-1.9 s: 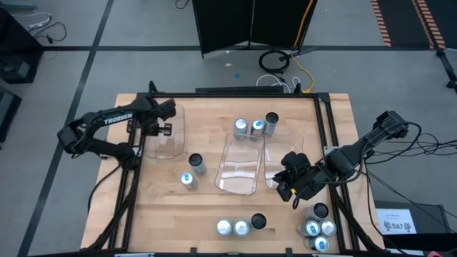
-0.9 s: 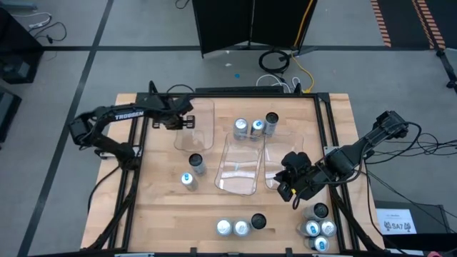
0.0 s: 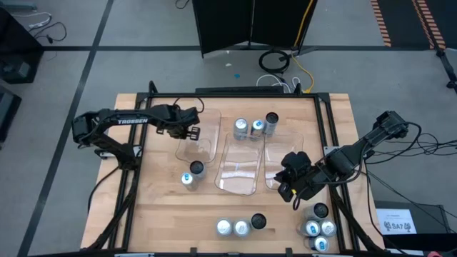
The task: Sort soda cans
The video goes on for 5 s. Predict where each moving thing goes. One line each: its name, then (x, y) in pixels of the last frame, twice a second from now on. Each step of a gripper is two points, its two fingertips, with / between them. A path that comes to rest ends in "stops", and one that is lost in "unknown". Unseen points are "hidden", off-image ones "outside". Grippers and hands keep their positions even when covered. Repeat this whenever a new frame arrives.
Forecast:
robot's left gripper: (182, 138)/(182, 138) (182, 141)/(182, 141) (181, 138)/(181, 138) (180, 135)/(181, 135) (181, 136)/(185, 136) (180, 128)/(184, 129) (174, 118)/(178, 120) (174, 129)/(177, 132) (181, 135)/(184, 138) (185, 133)/(187, 136) (185, 134)/(187, 137)
robot's right gripper: (274, 178)/(275, 175) (274, 178)/(275, 175) (274, 178)/(275, 175) (274, 178)/(275, 175) (274, 178)/(275, 175) (273, 178)/(275, 176) (263, 159)/(265, 157) (231, 159)/(234, 156) (220, 136)/(223, 128) (221, 130)/(225, 123) (220, 134)/(228, 122)

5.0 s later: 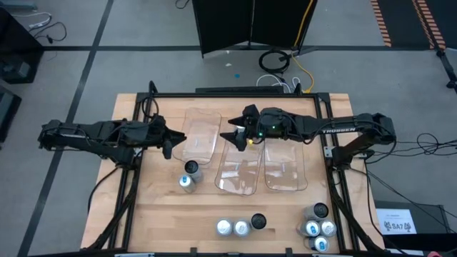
silver can with black top: (193, 171) (193, 171) (193, 171) (193, 171) (193, 171) (193, 171) (193, 170) (208, 152) (230, 143) (255, 143) (279, 143)
robot's left gripper: (185, 134)/(187, 137) (185, 135)/(187, 138) (179, 134)/(179, 138) (176, 139)/(176, 142) stops
robot's right gripper: (220, 134)/(228, 122) (215, 135)/(218, 116) (197, 157)/(200, 136) (194, 174)/(196, 154) (189, 176)/(191, 157) (190, 175)/(191, 159) (191, 172)/(192, 161) (197, 155)/(200, 143) (237, 142)/(245, 131) (271, 136)/(282, 128) (274, 142)/(284, 135)

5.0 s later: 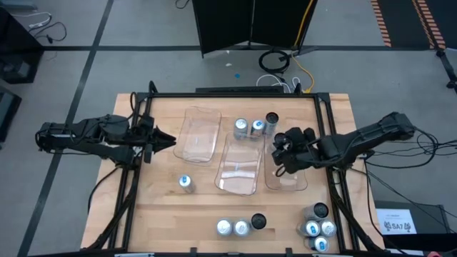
silver can with black top: (279, 143) (274, 143) stops
robot's left gripper: (177, 139)/(177, 142) (177, 137)/(177, 141) (177, 137)/(177, 141) (177, 137)/(177, 141) (177, 137)/(177, 140) (183, 137)/(183, 141) (197, 134)/(200, 142) (201, 131)/(204, 139) (201, 145)/(203, 155) (199, 145)/(199, 157) (194, 149)/(196, 163)
robot's right gripper: (274, 142)/(284, 135) (267, 144)/(276, 136) (265, 146)/(276, 137) (267, 144)/(278, 134) (273, 139)/(285, 128) (282, 150)/(294, 140) (283, 156)/(295, 147) stops

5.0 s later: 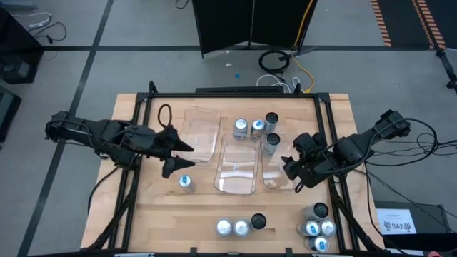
robot's left gripper: (194, 149)/(196, 163) (188, 154)/(194, 163) (186, 168)/(194, 174) (186, 174)/(195, 180) (189, 175)/(198, 180) (194, 169)/(204, 176) (192, 171)/(204, 181) (182, 170)/(196, 179) (180, 176)/(194, 187) (181, 178)/(189, 185) (174, 179)/(183, 185)

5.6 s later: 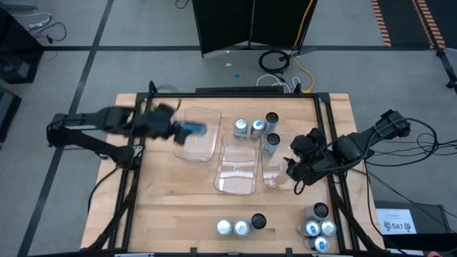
slim can with blue tab: (193, 128) (197, 117) (197, 115) (196, 117) stops
robot's left gripper: (185, 125)/(193, 128) (192, 105)/(200, 111) (188, 112)/(195, 119) (189, 114)/(197, 121) (189, 115)/(197, 122) (187, 114)/(196, 120) (186, 112)/(197, 120) (184, 97)/(195, 107) (176, 82)/(187, 94) (166, 89)/(178, 99) (150, 113)/(164, 118)
robot's right gripper: (284, 157)/(293, 144) (282, 154)/(293, 144) (280, 149)/(293, 142) stops

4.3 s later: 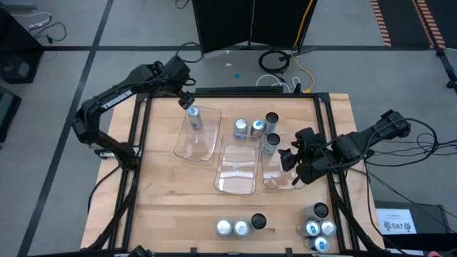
clear plastic tray: (198, 135) (198, 135) (198, 135) (198, 135) (198, 135) (198, 135) (198, 137) (196, 146) (192, 155) (190, 159) (190, 160)
slim can with blue tab: (195, 119) (195, 119) (195, 119) (195, 119) (195, 119) (195, 119) (195, 120) (195, 128) (188, 137) (185, 142) (184, 143)
robot's left gripper: (176, 85)/(187, 96) (152, 105)/(165, 111) (166, 123)/(179, 126) (174, 129)/(187, 134) (175, 137)/(186, 141) (179, 142)/(182, 143) (181, 145)/(181, 146) (175, 154)/(176, 154) (174, 165)/(174, 165) (173, 173)/(173, 173) (171, 170)/(176, 170)
robot's right gripper: (278, 149)/(291, 143) (278, 149)/(291, 142) (278, 150)/(290, 141) (278, 154)/(289, 144) (278, 154)/(289, 144) (278, 154)/(289, 143) (279, 154)/(289, 143) (279, 154)/(289, 143) (279, 156)/(289, 145) (277, 159)/(287, 147) (276, 163)/(284, 150)

